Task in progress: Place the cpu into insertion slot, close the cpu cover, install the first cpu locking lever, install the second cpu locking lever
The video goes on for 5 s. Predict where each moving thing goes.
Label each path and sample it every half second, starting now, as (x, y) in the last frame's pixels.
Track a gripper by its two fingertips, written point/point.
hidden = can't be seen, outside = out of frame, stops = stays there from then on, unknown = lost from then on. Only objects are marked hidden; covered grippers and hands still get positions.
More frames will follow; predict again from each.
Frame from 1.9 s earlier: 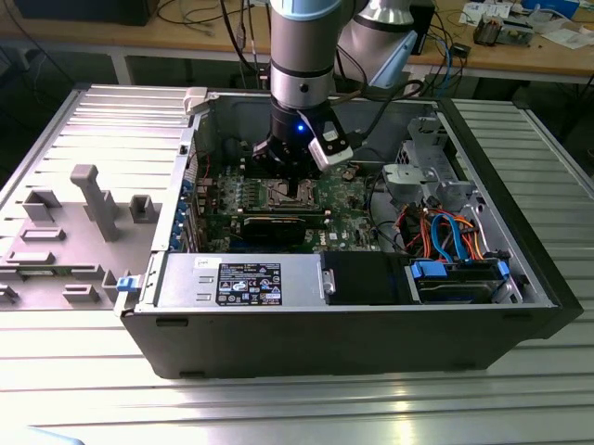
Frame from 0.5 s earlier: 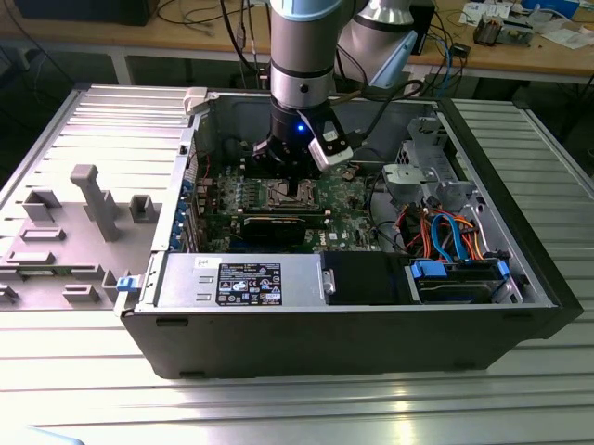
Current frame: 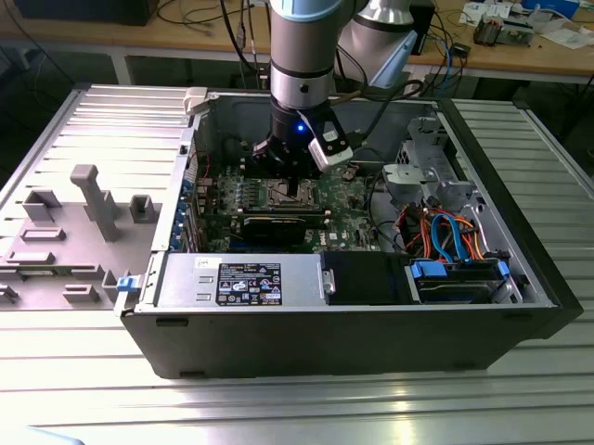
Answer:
gripper: (293, 192)/(292, 192) (293, 192)/(292, 192) (293, 192)/(292, 192) (292, 196)/(292, 196) (288, 196)/(288, 196) (283, 197)/(283, 197) (279, 200)/(279, 200) (276, 203)/(276, 203) (275, 205)/(275, 205) stops

